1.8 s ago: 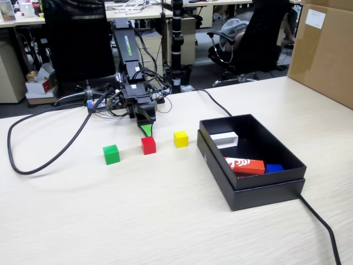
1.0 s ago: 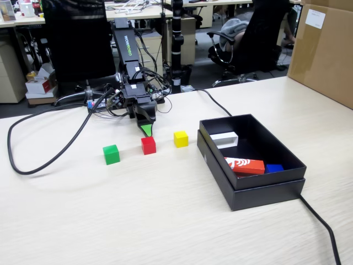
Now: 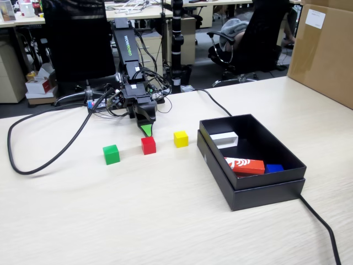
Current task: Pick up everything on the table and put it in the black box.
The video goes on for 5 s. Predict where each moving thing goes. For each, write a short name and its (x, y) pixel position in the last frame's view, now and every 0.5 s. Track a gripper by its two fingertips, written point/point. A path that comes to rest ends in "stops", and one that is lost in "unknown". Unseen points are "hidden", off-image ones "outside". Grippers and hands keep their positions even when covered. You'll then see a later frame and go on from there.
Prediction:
green cube: (111, 155) (111, 155) (111, 155) (111, 155) (111, 155) (111, 155) (111, 155) (111, 155) (120, 135) (182, 102) (220, 122)
black robot gripper: (149, 137)/(152, 124) (149, 137)/(152, 124) (149, 125)/(151, 115) (148, 105)/(150, 99) (131, 118)/(127, 121) (116, 131)/(109, 142) (113, 144)/(110, 158) (112, 153)/(110, 166) (121, 135)/(121, 144) (180, 104)/(189, 108) (216, 121)/(228, 130)

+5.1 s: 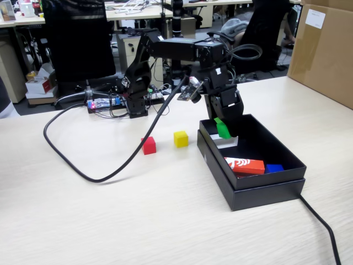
green cube: (226, 129) (224, 145) (226, 153) stops
red cube: (148, 146) (148, 146) (148, 146) (148, 146) (148, 146) (148, 146) (148, 146) (148, 146) (148, 146) (148, 146) (150, 138)
black robot gripper: (222, 128)/(234, 137) (218, 141)/(229, 151) (220, 137)/(236, 140) (193, 120)/(206, 119) (163, 118)/(171, 121) (148, 124)/(152, 132) (144, 129)/(146, 138) (146, 136)/(148, 146) (147, 143)/(151, 154) (147, 145)/(150, 157) (149, 138)/(152, 148)

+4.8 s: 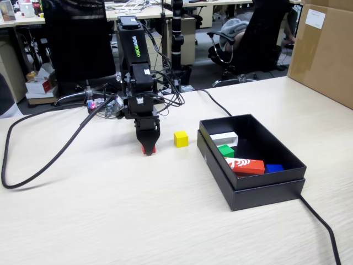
red cube: (148, 145) (154, 127) (177, 108) (211, 102) (223, 121) (235, 140) (242, 151) stops
black robot gripper: (147, 145)/(149, 156) (153, 128)/(156, 137) (174, 109)/(182, 116) (205, 101)/(218, 106) (214, 114)/(228, 118) (223, 126)/(239, 130) (217, 125)/(233, 128) (189, 112)/(202, 113) (173, 116)/(184, 120) (173, 126)/(184, 133) (176, 135)/(186, 144)

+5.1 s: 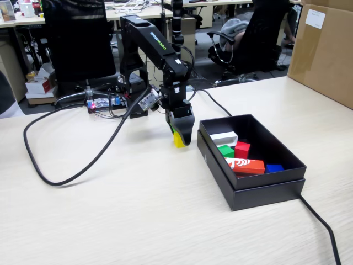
yellow cube: (181, 139) (180, 129) (184, 121) (211, 117) (228, 123) (231, 139) (232, 145) (230, 148) stops
black robot gripper: (176, 136)/(187, 146) (176, 127)/(184, 136) (180, 119)/(187, 128) (205, 116)/(215, 123) (221, 122)/(234, 129) (223, 135)/(241, 141) (216, 129)/(237, 126) (189, 119)/(204, 111) (159, 130)/(164, 124) (147, 139)/(148, 131) (147, 141)/(149, 124)

